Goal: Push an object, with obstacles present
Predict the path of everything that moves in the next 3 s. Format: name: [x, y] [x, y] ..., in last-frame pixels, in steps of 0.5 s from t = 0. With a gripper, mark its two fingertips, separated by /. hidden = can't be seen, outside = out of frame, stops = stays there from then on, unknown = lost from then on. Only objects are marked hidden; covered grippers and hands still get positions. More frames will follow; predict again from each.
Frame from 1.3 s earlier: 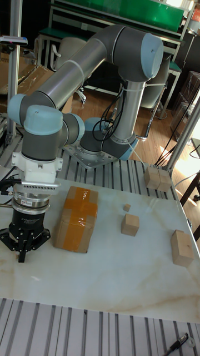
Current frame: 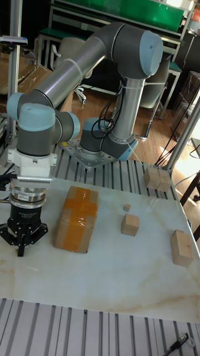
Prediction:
small wooden cube: [20, 251] hidden hidden hidden hidden hidden [20, 237]
black robot gripper: [19, 256]/[22, 256] [19, 257]/[22, 257] [19, 258]/[22, 258] [17, 253]/[19, 254] [15, 249]/[18, 249] [19, 246]/[22, 246] [23, 243]/[26, 244]

